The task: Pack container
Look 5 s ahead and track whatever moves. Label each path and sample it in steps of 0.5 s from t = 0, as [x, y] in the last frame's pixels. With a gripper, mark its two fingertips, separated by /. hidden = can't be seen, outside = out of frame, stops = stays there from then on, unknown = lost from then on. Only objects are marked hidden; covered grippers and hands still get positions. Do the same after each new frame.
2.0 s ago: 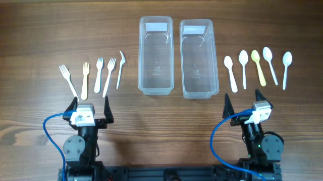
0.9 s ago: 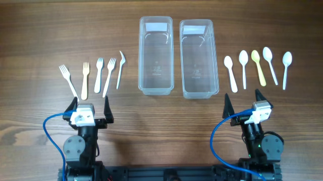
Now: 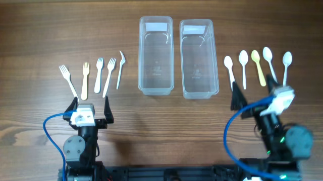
white plastic spoon with wide handle: [231, 74] [231, 74] [231, 74] [231, 74] [231, 74] [231, 74] [230, 74] [230, 74] [234, 67] [229, 55] [208, 56]
robot's right gripper: [235, 80]/[266, 74] [225, 51]/[251, 46] [228, 60]/[238, 58] [232, 58]/[241, 57] [226, 68]/[235, 67] [225, 73]/[232, 72] [228, 72]/[231, 71] [229, 72]/[230, 71] [232, 66]/[233, 66] [231, 49]/[233, 48] [205, 49]/[207, 48]

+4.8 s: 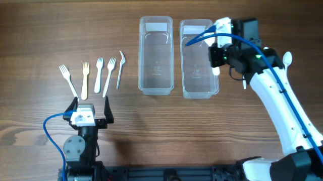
white plastic spoon with wide handle: [212, 54] [201, 60] [191, 69] stops
white plastic spoon with thin handle: [244, 69] [244, 69] [244, 69] [244, 69] [244, 69] [244, 69] [244, 69] [244, 69] [246, 66] [249, 55] [242, 46]
robot's right gripper: [210, 48]/[211, 48] [199, 58]/[200, 58] [191, 57]/[204, 54] [234, 45]/[264, 42] [251, 61]/[269, 62] [242, 71]/[258, 73] [242, 67]/[256, 69] [241, 71]/[249, 72] [242, 71]/[243, 71] [240, 63]/[240, 63] [250, 43]/[251, 43]

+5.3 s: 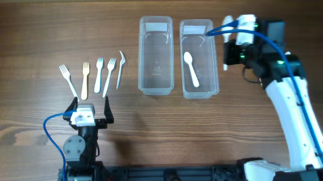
white plastic spoon with thin handle: [227, 42] [201, 57] [199, 66] stops
yellow plastic spoon: [259, 68] [259, 68] [259, 68] [259, 68] [259, 68] [258, 68] [256, 68] [255, 68] [250, 40] [217, 45] [192, 63]
robot's right gripper: [224, 45]/[225, 45] [200, 59]/[201, 59] [200, 61]/[208, 60] [249, 54]/[261, 54] [262, 59]/[273, 60] [252, 69]/[262, 70] [253, 68]/[260, 68] [254, 68]/[255, 68] [250, 36]/[250, 36] [203, 43]/[203, 43] [191, 58]/[198, 57]

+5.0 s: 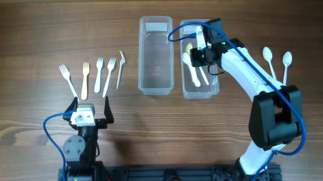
yellow plastic spoon: [192, 62] [187, 69] stops
white plastic spoon with thin handle: [271, 65] [271, 65] [271, 65] [271, 65] [271, 65] [270, 65] [265, 64] [259, 50] [229, 42] [200, 49] [193, 58]
robot's right gripper: [192, 58]/[198, 57] [215, 46]/[227, 45] [278, 47]/[292, 49] [265, 62]/[277, 64] [265, 64]/[277, 65] [265, 65]/[274, 66] [263, 63]/[264, 63] [257, 52]/[257, 53] [226, 39]/[226, 39] [196, 47]/[197, 47] [191, 57]/[198, 56]

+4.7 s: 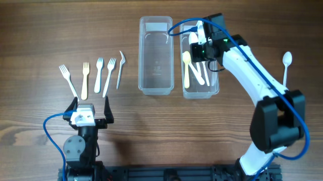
white plastic spoon with thin handle: [195, 53] [191, 62] stops
white plastic spoon with thin handle: [287, 70] [287, 70] [287, 70] [287, 70] [287, 70] [285, 70] [284, 69] [284, 69] [280, 68] [273, 59] [252, 33]
robot's right gripper: [195, 53]/[196, 53] [195, 56]/[204, 55] [260, 44]/[278, 48] [294, 55]/[313, 63] [273, 71]/[294, 80] [275, 70]/[288, 76] [271, 67]/[285, 75] [276, 67]/[287, 74] [283, 71]/[283, 71] [271, 64]/[272, 64] [247, 31]/[247, 32]

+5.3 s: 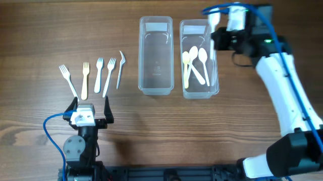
white plastic spoon with thin handle: [213, 33] [200, 47] [198, 61] stops
robot's left gripper: [77, 98]/[105, 97] [77, 98]/[105, 97] [77, 98]/[105, 97] [77, 98]/[105, 97] [77, 98]/[105, 97] [77, 98]/[106, 97] [97, 95]/[123, 103] [90, 79]/[117, 82] [97, 67]/[121, 64] [112, 67]/[124, 67] [117, 66]/[127, 68]
robot's right gripper: [212, 36]/[212, 36] [200, 48]/[200, 48] [194, 58]/[203, 57] [241, 34]/[266, 37] [263, 36]/[292, 43] stops

